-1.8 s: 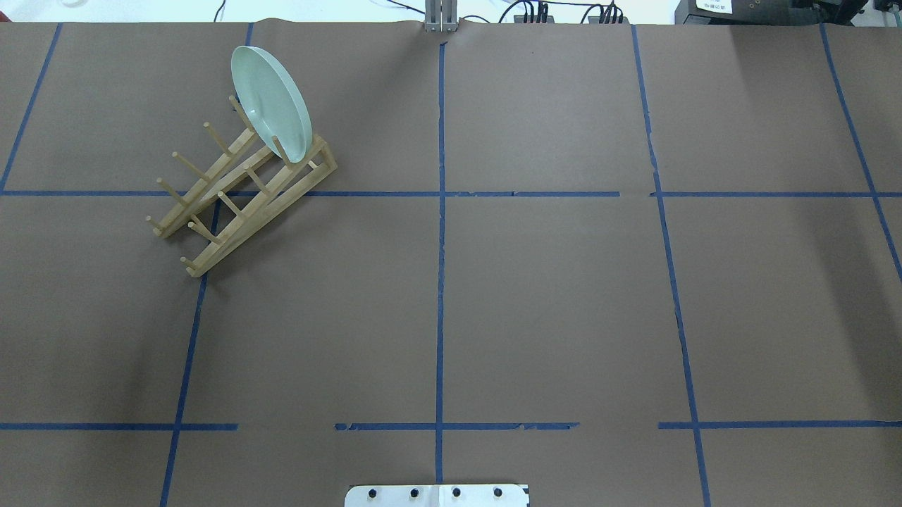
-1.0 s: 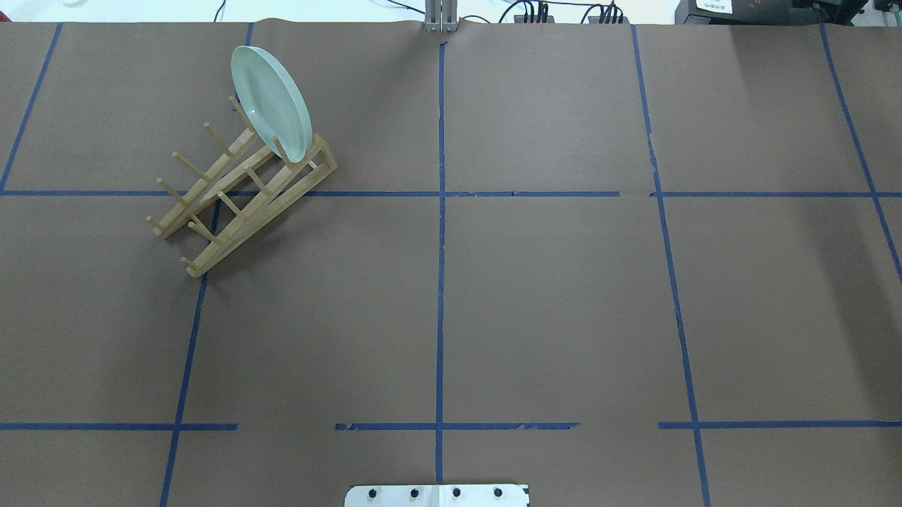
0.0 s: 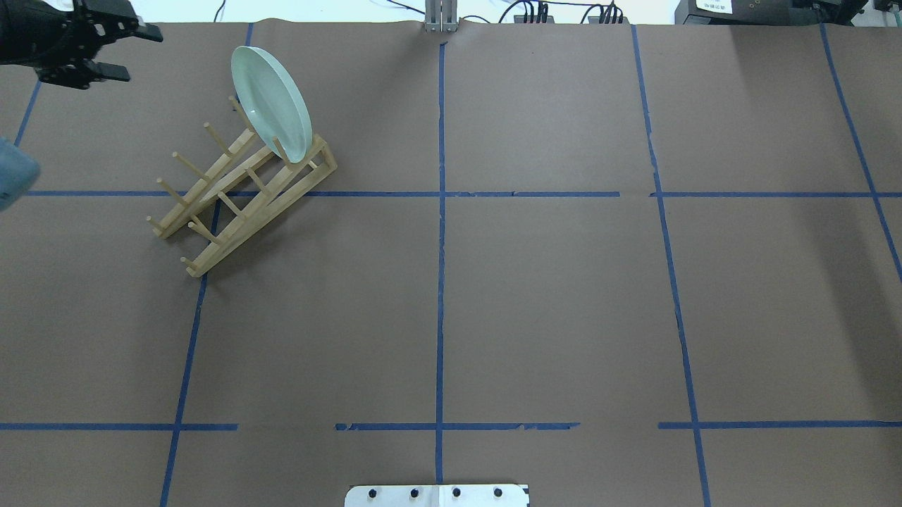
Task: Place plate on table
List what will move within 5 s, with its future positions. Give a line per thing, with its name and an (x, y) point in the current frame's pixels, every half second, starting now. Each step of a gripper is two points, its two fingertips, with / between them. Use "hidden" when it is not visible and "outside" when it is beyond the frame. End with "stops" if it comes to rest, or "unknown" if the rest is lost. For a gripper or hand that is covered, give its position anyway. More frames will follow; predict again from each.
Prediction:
pale green plate: (272, 104) (272, 104) (272, 104) (272, 104) (275, 103) (278, 99) (259, 73) (204, 43) (204, 47) (290, 149) (309, 234)
robot's left gripper: (122, 72)/(155, 37) (202, 73)/(223, 21) (247, 88)/(268, 39) (269, 91)/(287, 54) (280, 84)/(292, 61) (284, 64)/(285, 62) (249, 28)/(250, 25) outside outside (310, 104)/(313, 101) (360, 214)/(364, 213)

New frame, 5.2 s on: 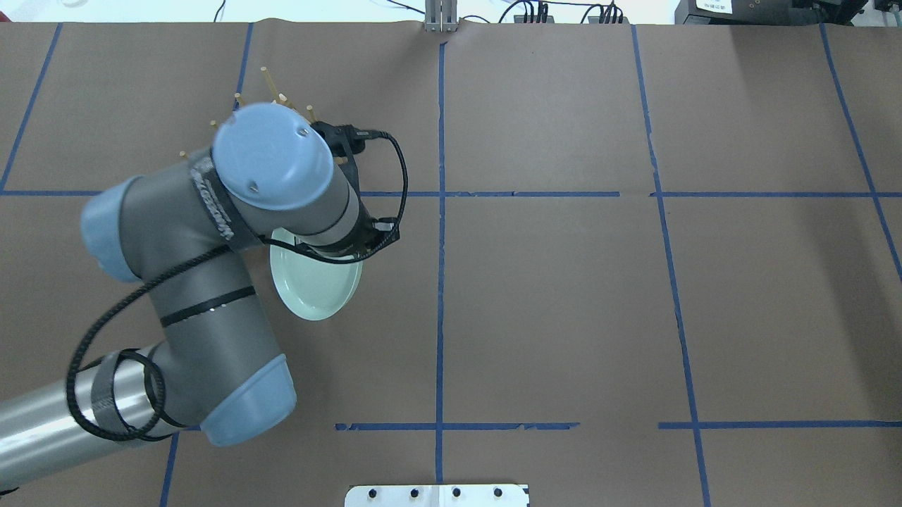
pale green plate: (316, 265) (293, 268) (272, 273) (272, 285) stops
robot's left gripper: (360, 249)/(363, 249) (326, 283)/(330, 284) (314, 295)/(318, 296) (299, 267)/(347, 282) (240, 147)/(306, 163) (59, 29)/(123, 58) outside outside outside outside outside

